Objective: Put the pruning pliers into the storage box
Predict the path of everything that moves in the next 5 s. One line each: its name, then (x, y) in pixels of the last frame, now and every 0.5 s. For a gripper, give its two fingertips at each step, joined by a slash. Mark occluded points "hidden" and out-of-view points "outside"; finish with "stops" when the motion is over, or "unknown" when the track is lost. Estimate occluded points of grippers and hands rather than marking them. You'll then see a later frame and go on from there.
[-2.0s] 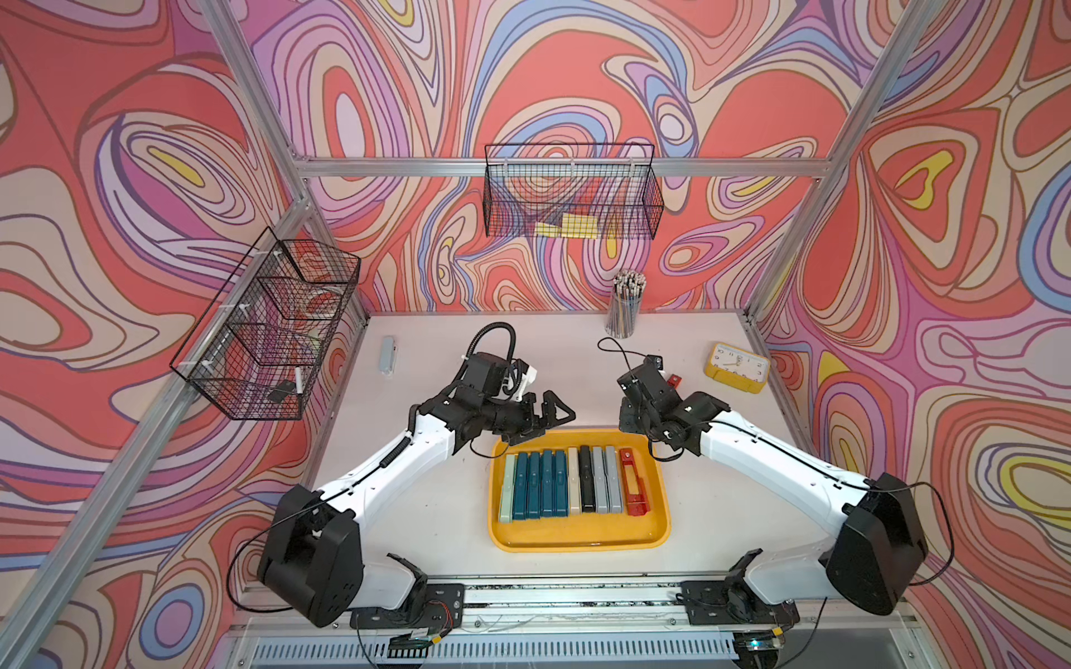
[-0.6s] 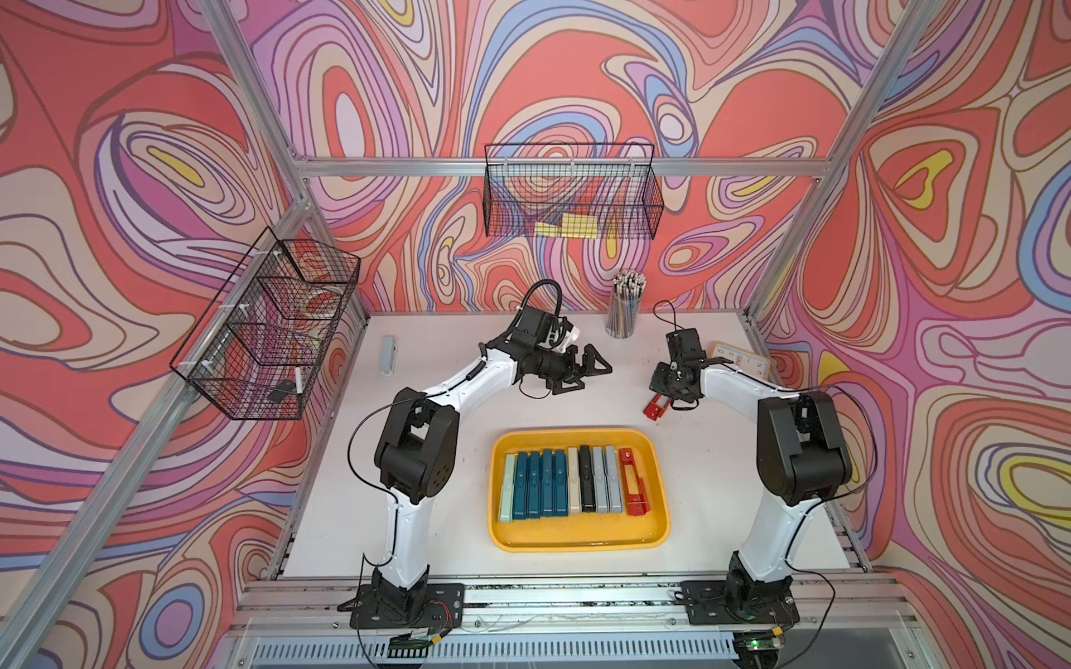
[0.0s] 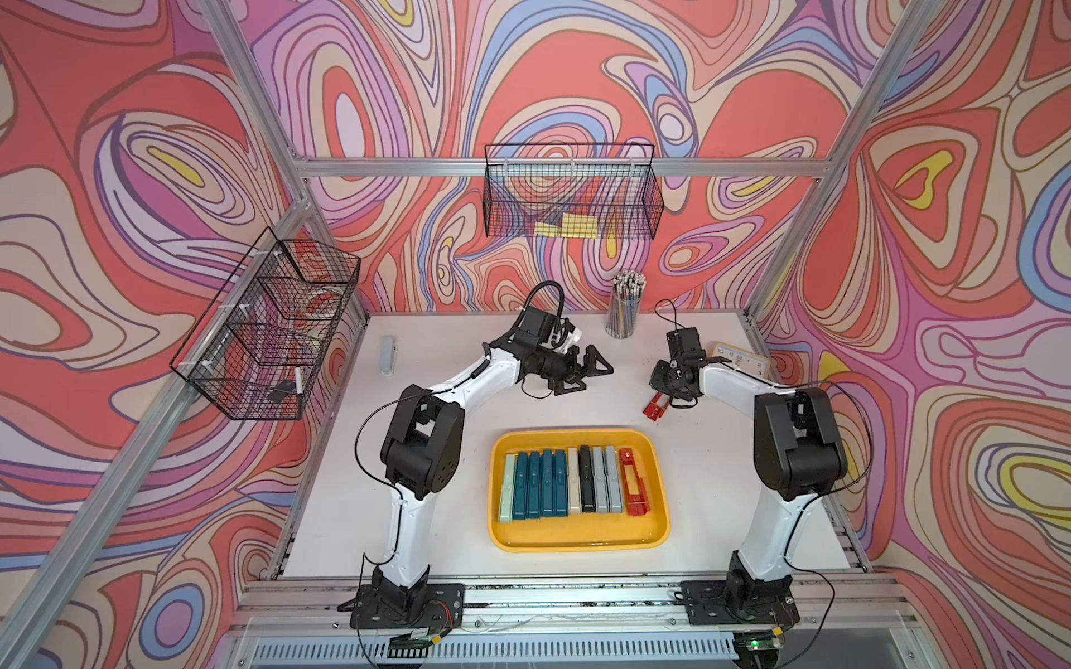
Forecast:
red pruning pliers: (663, 396) (663, 396) (663, 396) (663, 396) (662, 396) (663, 395) (665, 390) (663, 384) (649, 393) (643, 410) (643, 437)
robot's left gripper: (587, 387)/(614, 371) (589, 383)/(615, 367) (589, 383)/(615, 367) (589, 384)/(615, 368) (589, 385)/(615, 370) (589, 386)/(615, 370) (587, 389)/(613, 373) (575, 394)/(602, 379) (558, 396)/(587, 383) (540, 413)/(570, 402) (529, 432)/(559, 422)
robot's right gripper: (659, 383)/(664, 385) (658, 385)/(663, 387) (656, 386)/(661, 388) (655, 386)/(660, 388) (655, 384)/(659, 386) (655, 385)/(655, 385) (655, 382)/(656, 382) (653, 374)/(653, 374) (640, 382)/(641, 382) (630, 400)/(631, 400) (631, 427)/(631, 427)

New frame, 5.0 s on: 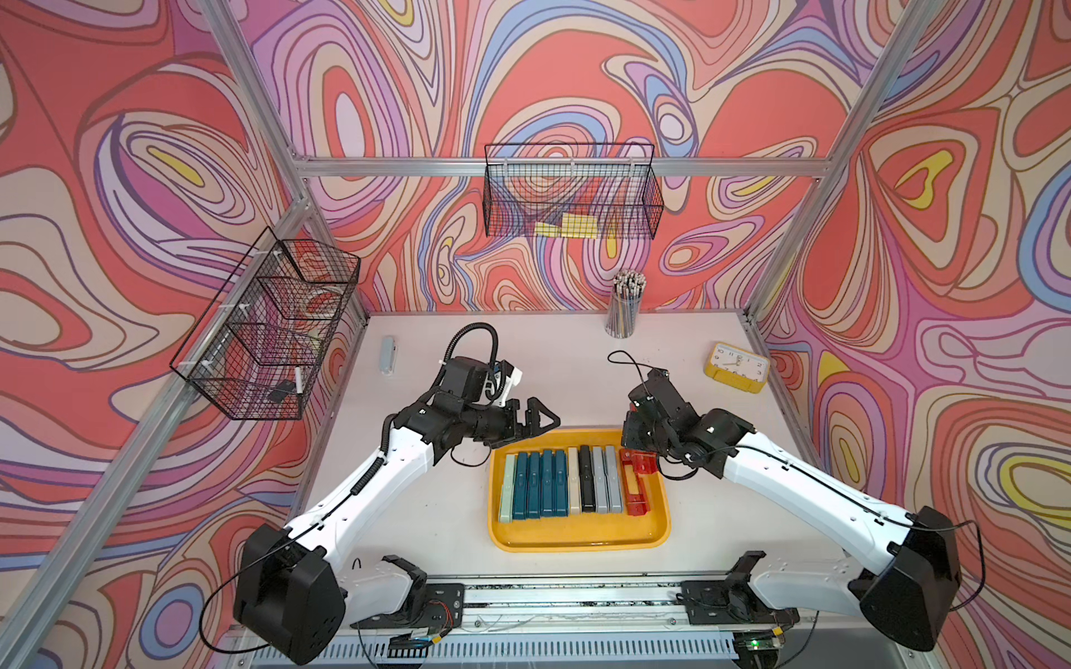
red pruning pliers: (643, 437) (641, 458) (637, 471) stops
robot's left gripper: (529, 432)/(559, 422) (521, 446)/(553, 436) (519, 449)/(551, 439) (517, 452)/(549, 442) (516, 452)/(549, 442) (516, 455)/(548, 445) (515, 457)/(548, 446) (515, 458)/(548, 447) (515, 457)/(548, 447) (512, 455)/(545, 445) (471, 408)/(509, 400)
robot's right gripper: (631, 427)/(631, 427) (630, 447)/(630, 447) (629, 462)/(629, 462) (625, 463)/(625, 463) (625, 467)/(625, 467) (623, 471)/(624, 471) (622, 470)/(622, 470) (621, 470)/(625, 470) (622, 470)/(627, 470) (621, 462)/(629, 463) (600, 408)/(642, 406)

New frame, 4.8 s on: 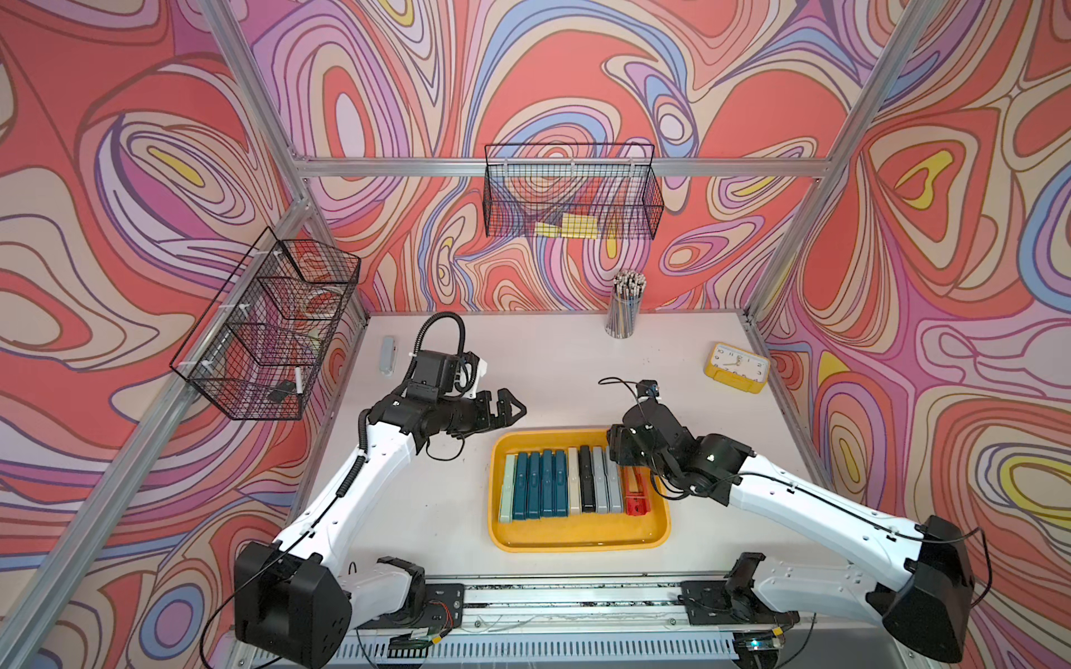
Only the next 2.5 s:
robot's left gripper: (491, 421)/(526, 411) (433, 394)/(476, 389) (417, 412)/(458, 408) (416, 414)/(458, 415) (421, 410)/(461, 413) (422, 406)/(462, 409)
robot's right gripper: (607, 434)/(635, 433) (623, 390)/(663, 391) (649, 391)/(688, 394) (675, 393)/(715, 396) (669, 394)/(707, 393) (670, 388)/(707, 387)

